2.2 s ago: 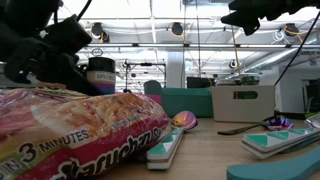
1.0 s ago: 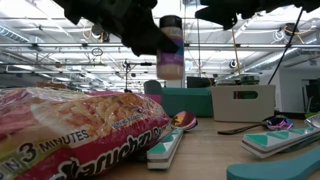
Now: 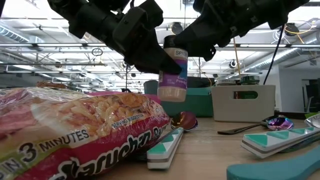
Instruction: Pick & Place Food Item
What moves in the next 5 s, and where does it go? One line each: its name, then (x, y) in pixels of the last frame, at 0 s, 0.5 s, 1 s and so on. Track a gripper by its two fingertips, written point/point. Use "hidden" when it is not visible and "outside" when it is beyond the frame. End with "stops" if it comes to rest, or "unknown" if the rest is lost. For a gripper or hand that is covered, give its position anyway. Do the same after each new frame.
spice jar with purple label: (174, 69) (196, 54) (218, 39) (226, 68) (231, 82) (231, 93) (232, 96) (232, 91) (230, 88) (229, 89) (229, 92)
robot's left gripper: (178, 73)/(179, 70) (175, 57)/(176, 45) (170, 21)/outside (170, 22)/outside (170, 22)/outside (170, 21)/outside (170, 22)/outside (171, 21)/outside stops
robot's right gripper: (180, 44)/(179, 54) (187, 29)/(184, 39) (222, 19)/(220, 27) (227, 45)/(229, 49) (229, 60)/(232, 63) (227, 76)/(230, 77) (228, 77)/(231, 79) (229, 62)/(231, 66) (233, 73)/(235, 77) (227, 66)/(228, 70) (228, 68)/(230, 73)

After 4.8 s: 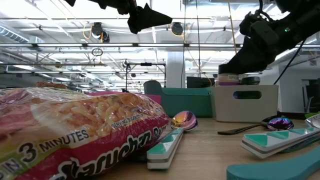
spice jar with purple label: (229, 89) (229, 97) (230, 100) stops
green and red ramen packet: hidden hidden hidden hidden hidden hidden (293, 20) (215, 27) (194, 35) (192, 30) (191, 30)
robot's left gripper: (171, 19)/outside (171, 19)/outside (171, 19)/outside (172, 16)/outside (172, 16)/outside (173, 15)/outside (176, 1)/outside outside (162, 15)/outside (162, 18)/outside (171, 21)/(178, 7)
robot's right gripper: (227, 67)/(229, 71) (228, 64)/(230, 71) (242, 30)/(231, 50) outside/(304, 64) outside outside outside (215, 15)/(215, 15) (196, 29)/(196, 28) (199, 22)/(199, 22) (198, 22)/(198, 22)

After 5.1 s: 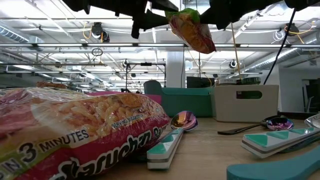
green and red ramen packet: (191, 30) (174, 30) (163, 52) (154, 82) (154, 91) (154, 94) hidden hidden hidden hidden hidden
robot's left gripper: (172, 21)/(177, 11) (168, 7)/(168, 7) (156, 35)/(156, 35) (158, 65)/(158, 65) (151, 79)/(151, 78) (145, 81)/(152, 75) (144, 52)/(150, 41) (142, 37)/(145, 24) (141, 44)/(144, 30) (140, 48)/(143, 35) (140, 48)/(143, 35)
robot's right gripper: (198, 22)/(198, 22) (204, 10)/(206, 10) outside outside outside outside outside outside outside outside outside

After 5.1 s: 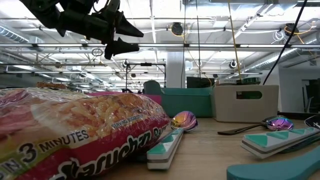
blue and white ramen packet: hidden hidden (299, 25) (239, 30) (195, 39) (190, 45) (188, 44) (183, 37) (175, 39) (169, 66) (165, 84)
silver spoon with green-white handle: (289, 136) (289, 136) (278, 135) (266, 134) stops
teal silicone spatula: (293, 166) (293, 166) (297, 161) (301, 159) stops
dark iridescent metal utensil: (302, 143) (302, 143) (290, 143) (281, 143) stops
robot's left gripper: (140, 48)/(143, 35) (139, 50)/(143, 37) (140, 49)/(143, 34) (152, 26)/(151, 7) (172, 31)/(177, 13) (179, 25)/(180, 3) (179, 31)/(182, 19) (175, 17)/(175, 17) (163, 27)/(163, 27) (168, 54)/(168, 53) (162, 76)/(162, 76)
robot's right gripper: outside outside outside outside (197, 20)/(197, 20) (196, 21)/(196, 21) (196, 19)/(196, 19) (202, 2)/(202, 3) outside stops

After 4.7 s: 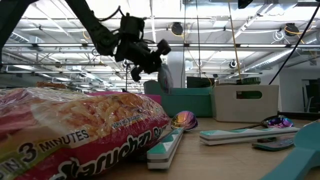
blue and white ramen packet: (166, 79) (165, 87) (165, 92) (164, 94) (164, 97) stops
robot's left gripper: (164, 68)/(165, 68) (162, 77)/(162, 76) (161, 80)/(164, 78) (164, 71)/(171, 65) (171, 14)/(174, 2) (141, 4)/outside (58, 80)/(57, 71) outside outside outside (24, 79)/(24, 79)

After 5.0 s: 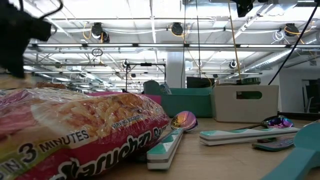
yellow ramen packet: (10, 93) (62, 68) (115, 44) (157, 25) (159, 28) (160, 31) (163, 30) (184, 32) (194, 69) (185, 89) (182, 91)
robot's left gripper: (24, 79)/(24, 79) outside outside (154, 1)/(154, 1) (156, 4)/(156, 4) (156, 4)/(156, 4) (142, 1)/outside (132, 1)/outside (132, 2)/outside (133, 5)/outside (133, 9)/outside
robot's right gripper: outside outside (201, 4)/(200, 6) (187, 3)/(187, 14) (183, 5)/(184, 13) (183, 10)/(183, 10) (185, 6)/(185, 6) (190, 2)/(190, 2) (190, 48)/(190, 48) (184, 69)/(184, 69) (178, 71)/(178, 71)

